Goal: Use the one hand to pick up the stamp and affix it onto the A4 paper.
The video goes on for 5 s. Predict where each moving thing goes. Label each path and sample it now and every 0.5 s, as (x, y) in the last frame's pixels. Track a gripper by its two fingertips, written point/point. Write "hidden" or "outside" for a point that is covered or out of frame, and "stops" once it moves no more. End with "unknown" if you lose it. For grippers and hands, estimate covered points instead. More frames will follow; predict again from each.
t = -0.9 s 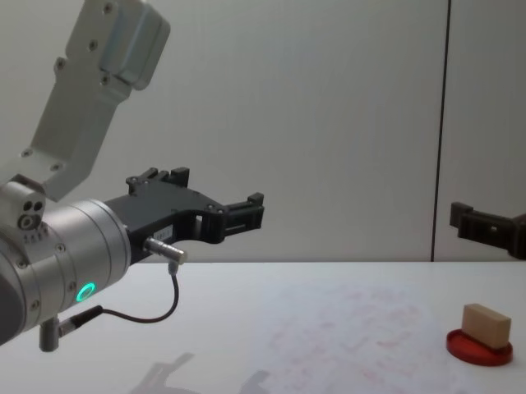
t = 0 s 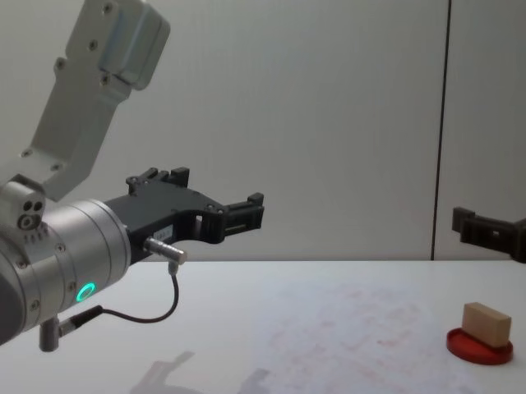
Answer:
wooden block stamp: (486, 326) (486, 326) (486, 326) (486, 326) (486, 326) (484, 326) (482, 318) (444, 283) (389, 301) (372, 329) (369, 347)
right gripper: (458, 219)/(524, 214) (477, 256)/(524, 249) (487, 288)/(524, 279) (479, 313)/(524, 302) (473, 328)/(519, 316) (481, 330)/(508, 323) (484, 321)/(506, 316) (449, 286)/(471, 281) (394, 305)/(413, 297) (374, 332)/(394, 323) (371, 350)/(391, 341)

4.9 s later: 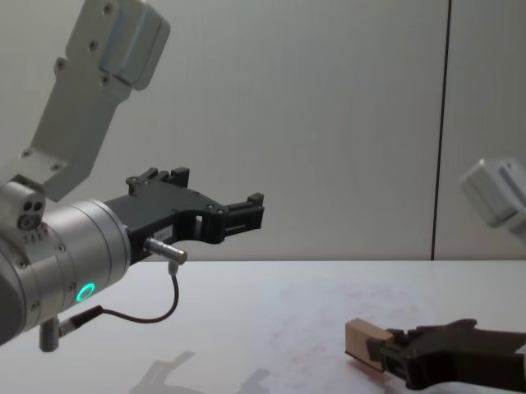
wooden block stamp: (369, 346) (367, 355) (390, 322) (413, 289) (434, 275) (454, 290) (473, 305) (483, 317) (485, 321) stops
right gripper: (372, 348)/(391, 339) (370, 358)/(390, 348) (393, 325)/(413, 317) (416, 293)/(437, 286) (437, 279)/(459, 273) (457, 294)/(478, 288) (476, 309)/(497, 303) (482, 320)/(505, 314) (474, 328)/(511, 316) (466, 303)/(519, 285) (464, 274)/(523, 254)

